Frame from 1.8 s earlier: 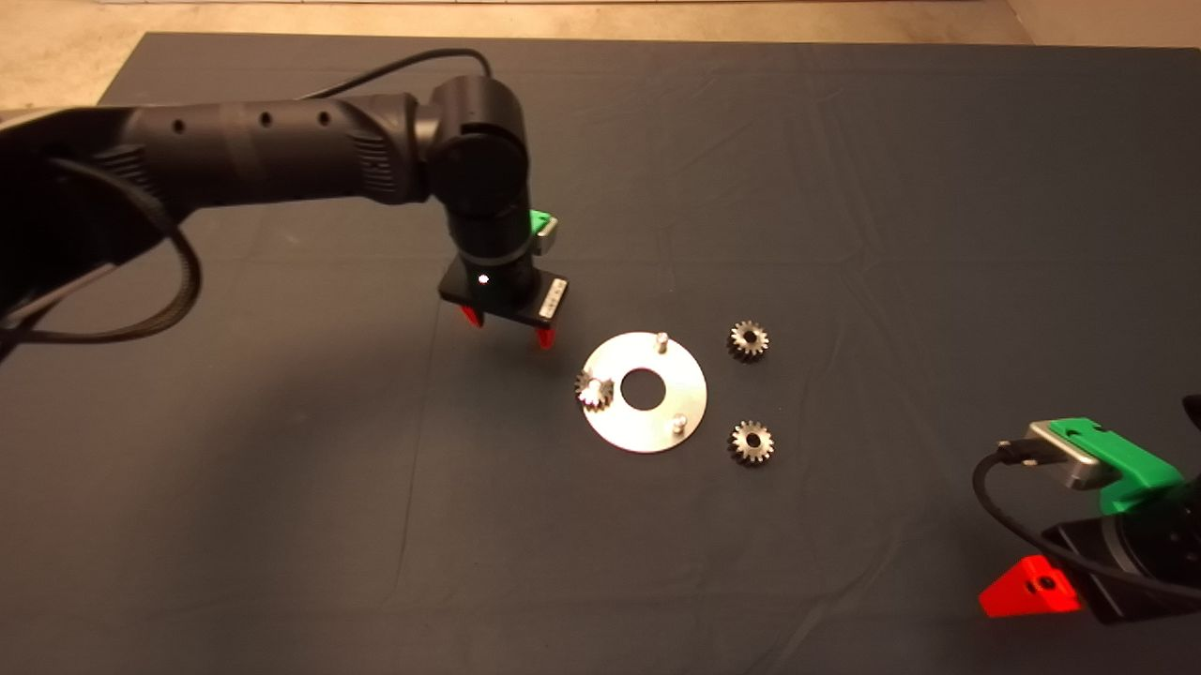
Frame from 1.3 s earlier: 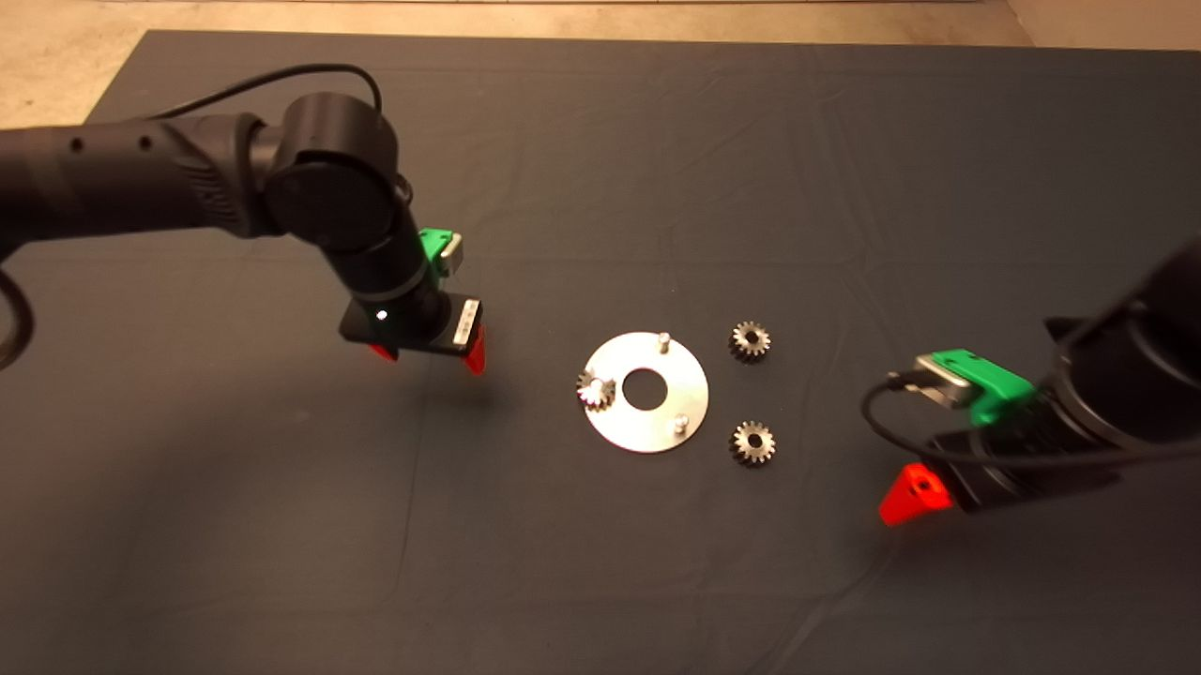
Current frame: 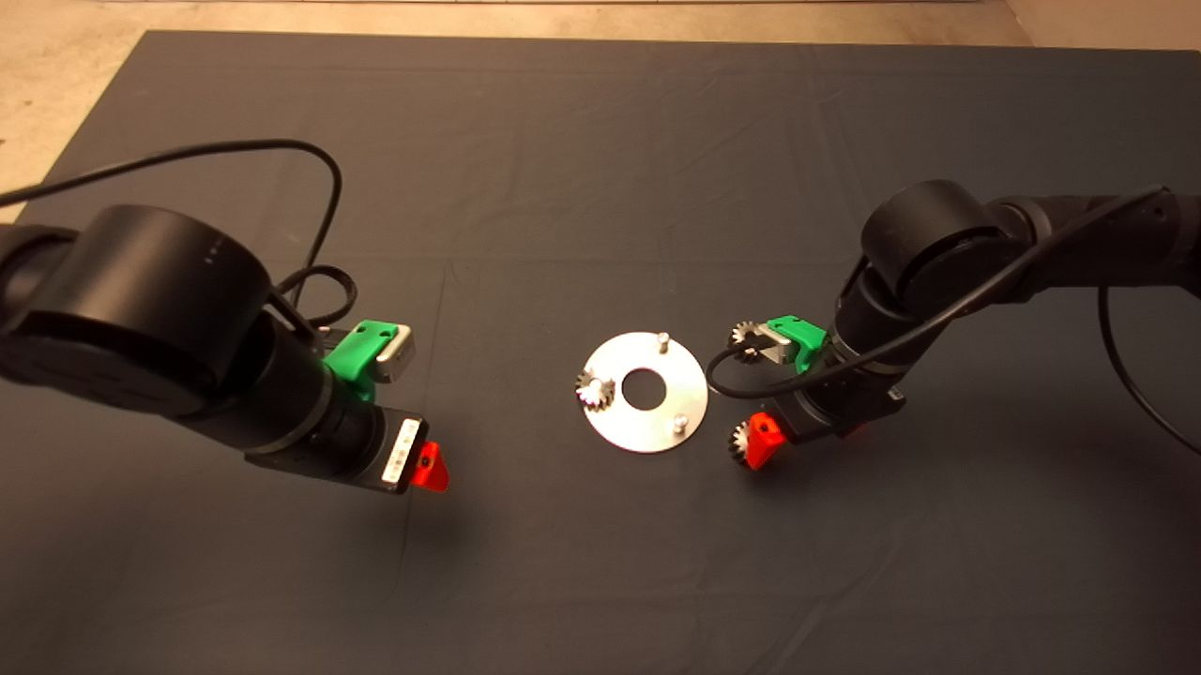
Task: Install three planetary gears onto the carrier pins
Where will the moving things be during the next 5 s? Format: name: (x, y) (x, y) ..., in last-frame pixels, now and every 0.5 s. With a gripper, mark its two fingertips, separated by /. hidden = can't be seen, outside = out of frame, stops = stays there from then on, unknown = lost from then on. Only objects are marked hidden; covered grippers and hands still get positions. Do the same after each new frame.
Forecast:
robot's left gripper: (342, 471)/(435, 484) (341, 479)/(435, 495) (341, 484)/(434, 501) (341, 488)/(434, 507) (340, 501)/(433, 524) (338, 504)/(432, 527) (339, 509)/(432, 532) (339, 509)/(432, 532) (338, 512)/(432, 538) (336, 524)/(430, 553) (329, 540)/(423, 574)
robot's right gripper: (758, 463)/(835, 438) (735, 453)/(810, 427) (708, 473)/(779, 440) (708, 473)/(778, 440) (712, 461)/(782, 431) (718, 454)/(784, 427) (725, 451)/(785, 427) (728, 452)/(778, 431) (729, 463)/(772, 440) (728, 459)/(767, 435) (731, 459)/(767, 431)

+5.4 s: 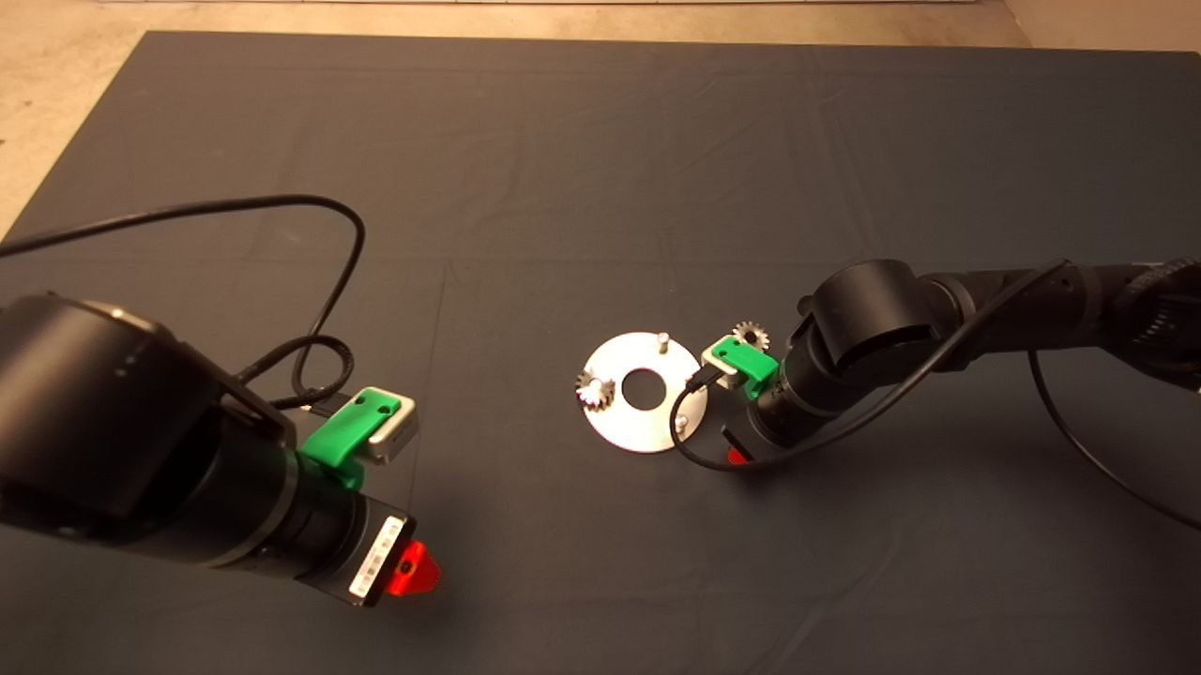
robot's left gripper: (328, 542)/(422, 577) (329, 552)/(422, 587) (330, 562)/(423, 596) (329, 564)/(423, 599) (329, 573)/(422, 610) (329, 576)/(422, 614) (327, 583)/(421, 622) (323, 597)/(417, 639) stops
robot's right gripper: (735, 456)/(765, 432) (734, 444)/(759, 423) (735, 438)/(759, 419) (736, 427)/(759, 409) (722, 415)/(745, 395) (688, 425)/(710, 403) (672, 428)/(695, 406) (671, 421)/(694, 399) (671, 417)/(694, 397) (670, 422)/(694, 402) (666, 434)/(689, 413)

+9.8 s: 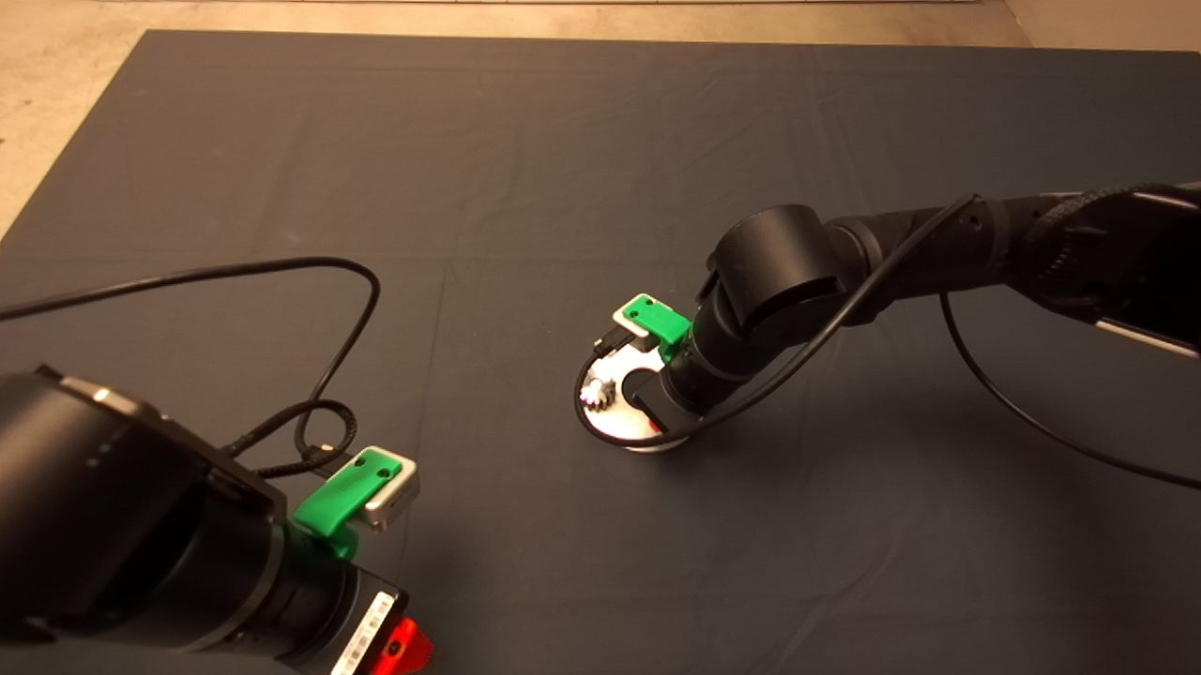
robot's right gripper: (658, 420)/(681, 400) (660, 420)/(684, 401) (666, 419)/(689, 400) (666, 426)/(689, 406) (666, 431)/(690, 411) (667, 431)/(690, 411) (667, 431)/(690, 411) (662, 441)/(685, 420) (648, 455)/(671, 433) stops

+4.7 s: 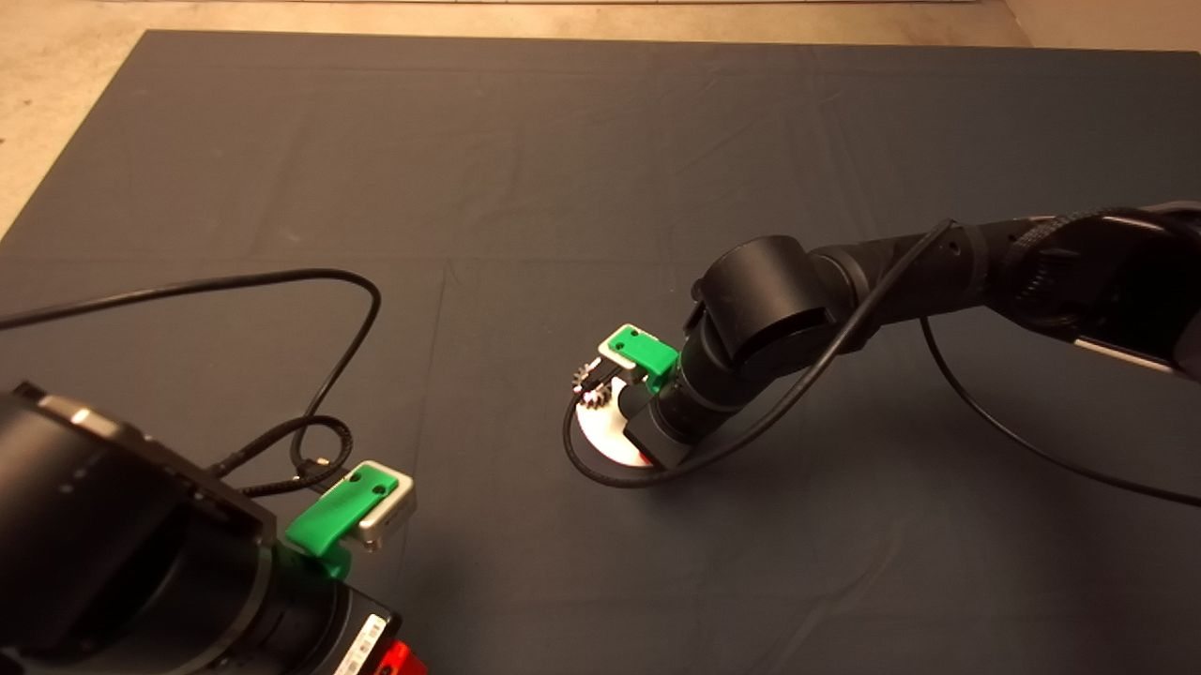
robot's left gripper: (313, 626)/outside (313, 627)/outside (312, 627)/outside (311, 632)/outside (309, 654)/outside (310, 660)/outside (310, 664)/outside stops
robot's right gripper: (647, 456)/(672, 432) (654, 453)/(685, 424) (662, 412)/(701, 377) (704, 381)/(754, 352) (708, 366)/(769, 339) (709, 362)/(780, 343) (733, 349)/(808, 341) (741, 340)/(816, 335) (742, 335)/(815, 328) (721, 349)/(792, 337) (721, 349)/(790, 337)

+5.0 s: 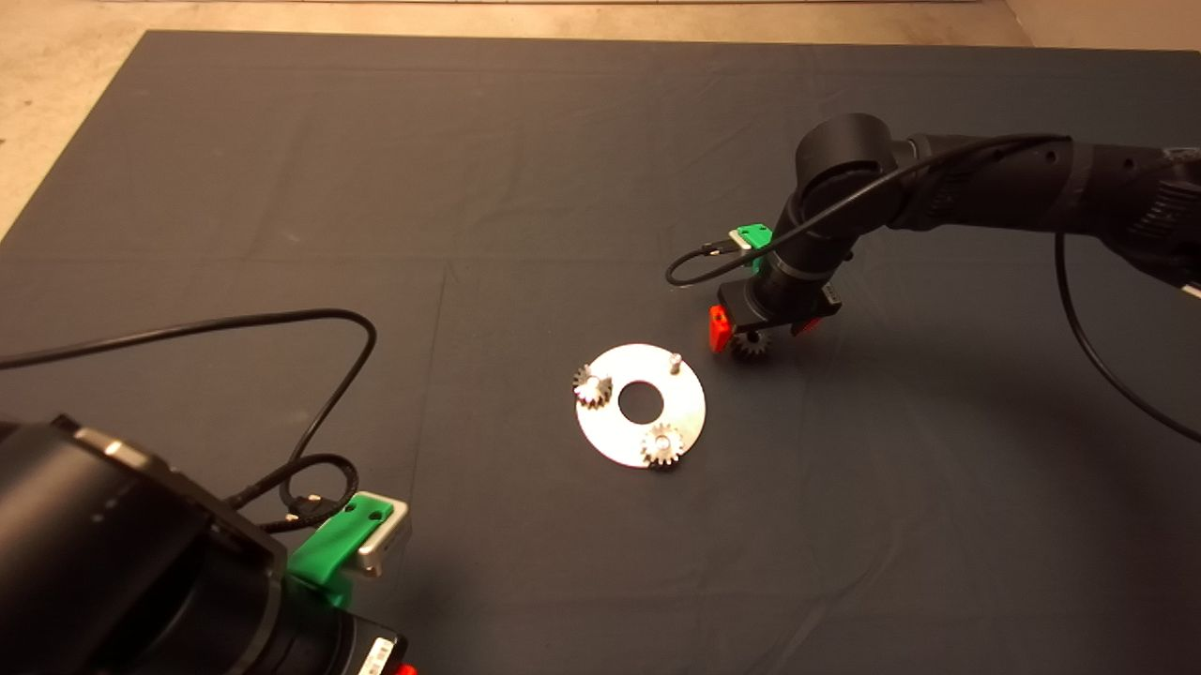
small metal gear: (749, 341) (749, 341) (751, 341) (753, 341) (757, 341) (767, 343) stops
robot's right gripper: (721, 349)/(790, 337) (725, 349)/(786, 338) (731, 348)/(785, 338) (739, 346)/(784, 338) (742, 345)/(780, 339) (751, 353)/(788, 347) stops

